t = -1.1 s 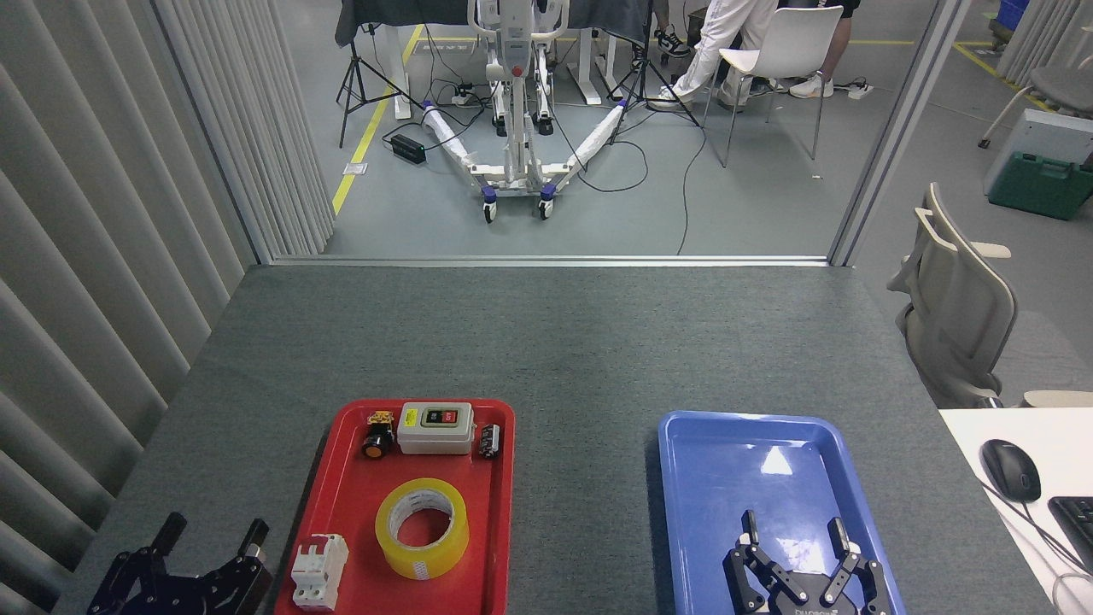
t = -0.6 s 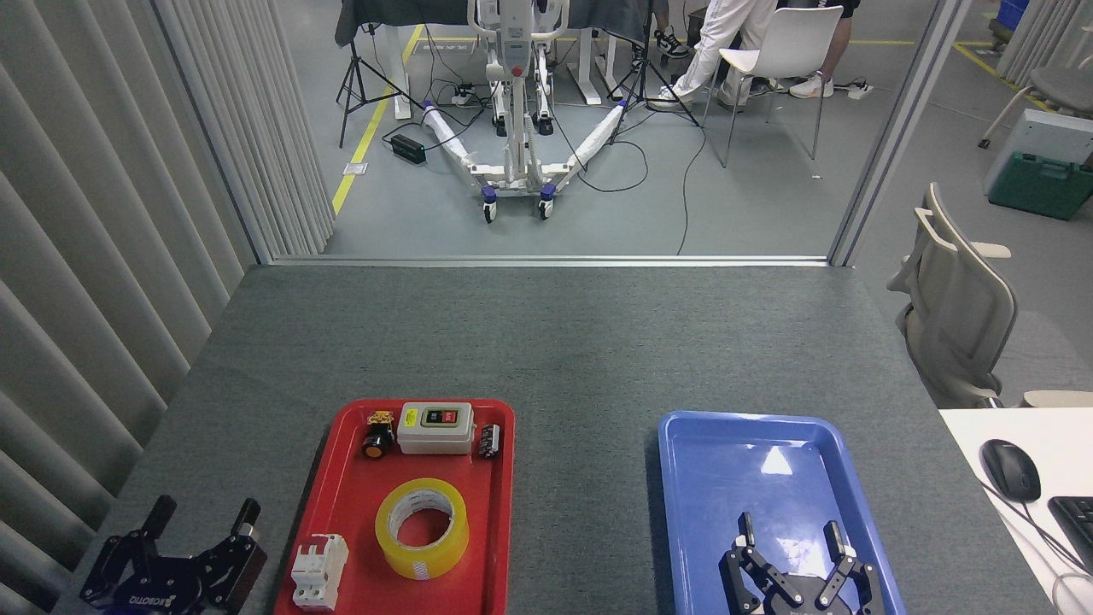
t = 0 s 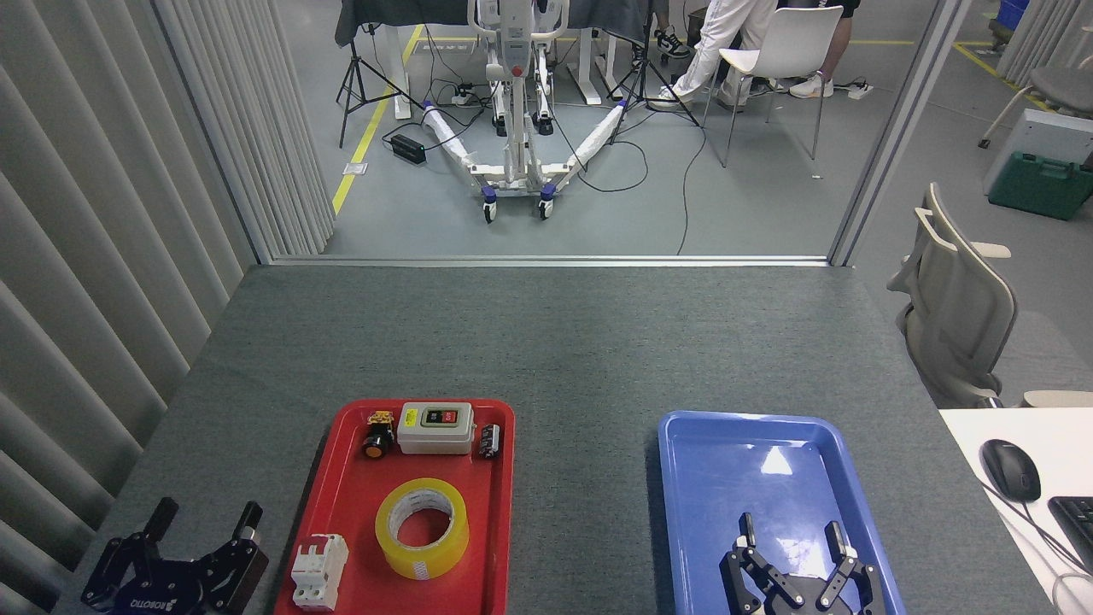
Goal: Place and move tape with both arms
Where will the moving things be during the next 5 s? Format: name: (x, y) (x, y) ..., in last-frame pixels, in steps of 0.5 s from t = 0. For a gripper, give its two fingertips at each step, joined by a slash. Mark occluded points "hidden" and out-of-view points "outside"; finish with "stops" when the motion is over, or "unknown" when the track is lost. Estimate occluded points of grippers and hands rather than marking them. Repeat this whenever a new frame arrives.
yellow tape roll: (422, 528) (422, 528) (422, 528) (422, 528) (422, 528) (425, 529) (430, 531) (479, 496) (646, 540) (685, 534) (690, 550)
robot's left gripper: (179, 495)/(257, 500) (190, 481)/(265, 485) (282, 407)/(341, 430) (349, 432)/(394, 476) (383, 476)/(425, 507) (380, 490)/(424, 515) (404, 521)/(413, 526) (448, 481)/(448, 481) (643, 523)/(643, 523) (675, 519)/(675, 519) (679, 537)/(679, 537)
robot's right gripper: (824, 522)/(745, 516) (823, 524)/(744, 518) (825, 524)/(746, 519) (824, 524)/(745, 520) (824, 528)/(745, 523) (826, 529)/(747, 525) (826, 531)/(747, 526) (827, 533)/(748, 529) (781, 523)/(709, 543) (771, 574)/outside (760, 558)/(707, 612)

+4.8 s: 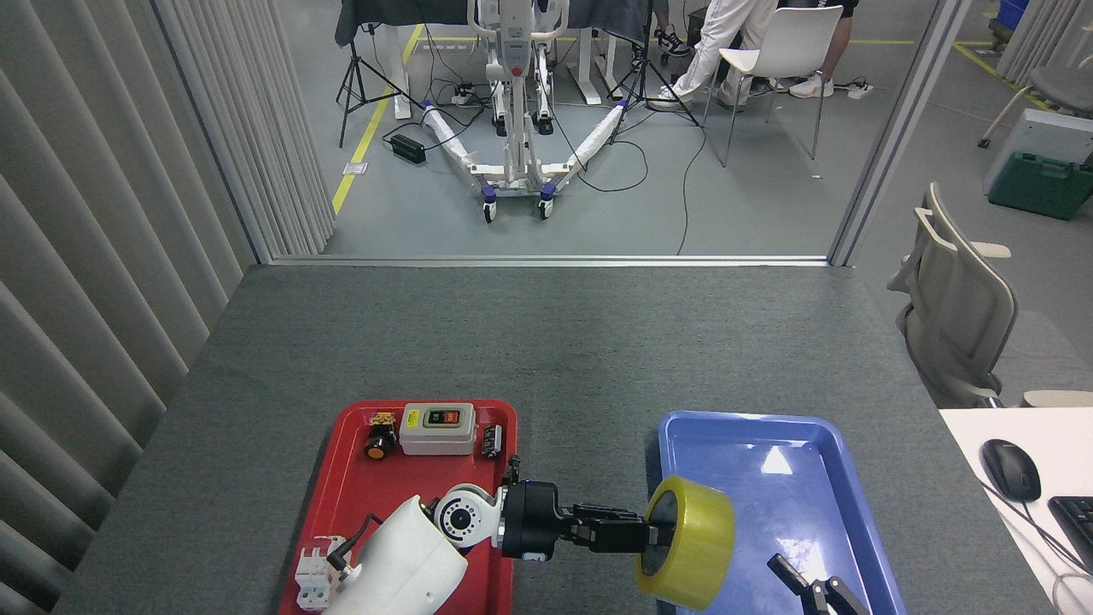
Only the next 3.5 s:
yellow tape roll: (687, 542) (698, 569) (725, 572) (783, 550) (823, 514) (822, 503) (808, 492) (806, 499)
robot's left gripper: (678, 530)/(678, 530) (689, 561)/(689, 561) (690, 560)/(705, 572) (625, 482)/(645, 492) (383, 411)/(422, 423) (231, 452)/(306, 447) (215, 462)/(284, 445) (263, 446)/(339, 461)
robot's right gripper: (767, 560)/outside (713, 570)/outside (679, 596)/(679, 596) (744, 588)/(744, 588) (790, 492)/(787, 493) (821, 512)/(752, 524) (815, 486)/(744, 497) (824, 498)/(747, 502)

